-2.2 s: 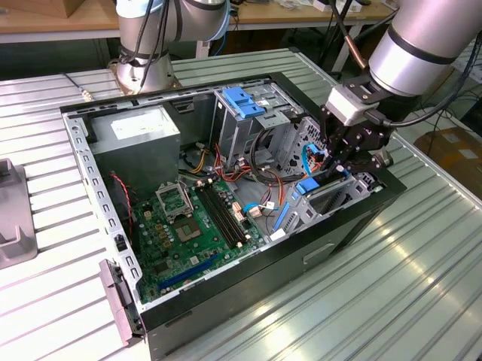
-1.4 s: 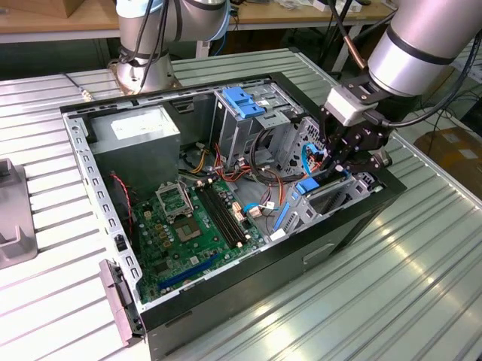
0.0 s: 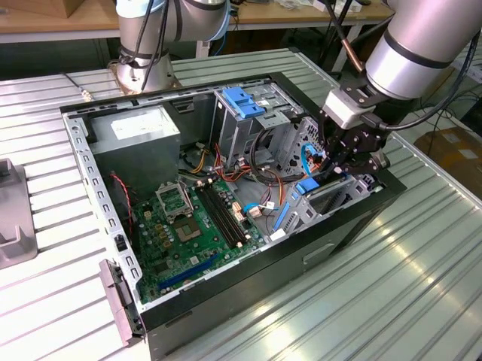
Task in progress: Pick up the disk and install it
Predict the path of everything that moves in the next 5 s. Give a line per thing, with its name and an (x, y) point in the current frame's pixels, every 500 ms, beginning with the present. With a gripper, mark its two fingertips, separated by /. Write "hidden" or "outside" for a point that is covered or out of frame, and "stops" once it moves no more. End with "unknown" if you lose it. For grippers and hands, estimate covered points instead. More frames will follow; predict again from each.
gripper: (327, 170)/(330, 173) (326, 169)/(330, 174) (326, 167)/(332, 174) (327, 164)/(333, 171) (327, 161)/(333, 167) (334, 162)/(334, 162) (339, 163)/(339, 163) stops

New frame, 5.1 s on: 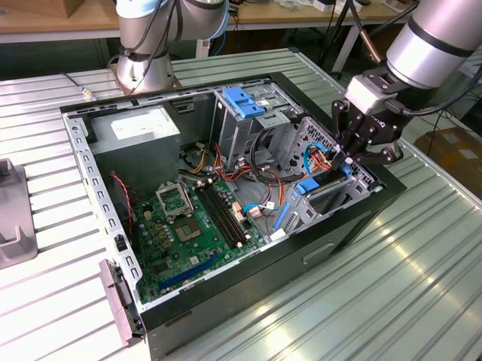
gripper: (339, 163)/(339, 163) (340, 162)/(340, 162) (343, 160)/(343, 160) (350, 154)/(350, 154) (351, 152)/(351, 152) (351, 151)/(352, 153) (340, 142)/(356, 159) (333, 144)/(349, 161) (329, 146)/(345, 163) (328, 147)/(344, 165) (330, 150)/(341, 163)

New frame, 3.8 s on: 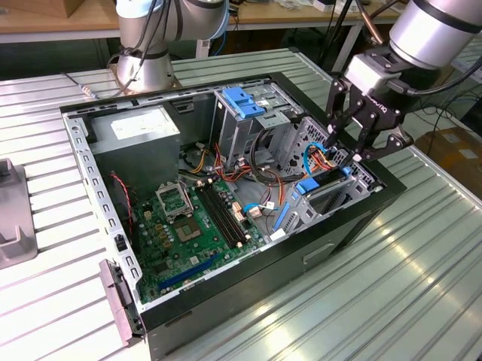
multicolored power cable: (321, 160) (320, 160) (320, 161) (320, 161) (319, 161) (318, 162) (317, 163) (315, 164) stops
gripper: (330, 145)/(346, 162) (329, 147)/(344, 164) (328, 147)/(344, 165) (333, 154)/(337, 159) (334, 155)/(336, 158) (334, 157)/(337, 159) (332, 161)/(334, 163) (331, 163)/(333, 165) (330, 165)/(332, 167) stops

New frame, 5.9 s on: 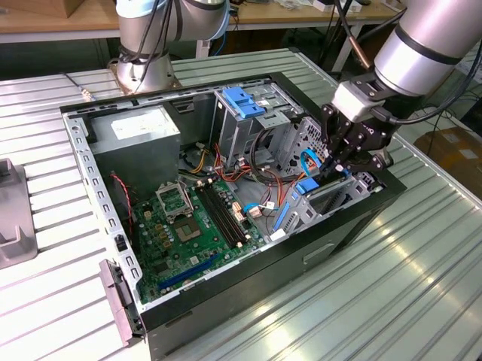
gripper: (327, 170)/(330, 173) (326, 169)/(331, 175) (327, 166)/(333, 172) (329, 160)/(334, 167) (332, 163)/(332, 163) (333, 167)/(333, 167) (331, 170)/(331, 170) (331, 171)/(331, 171) (333, 168)/(333, 169) (340, 162)/(340, 162) (347, 156)/(347, 156)

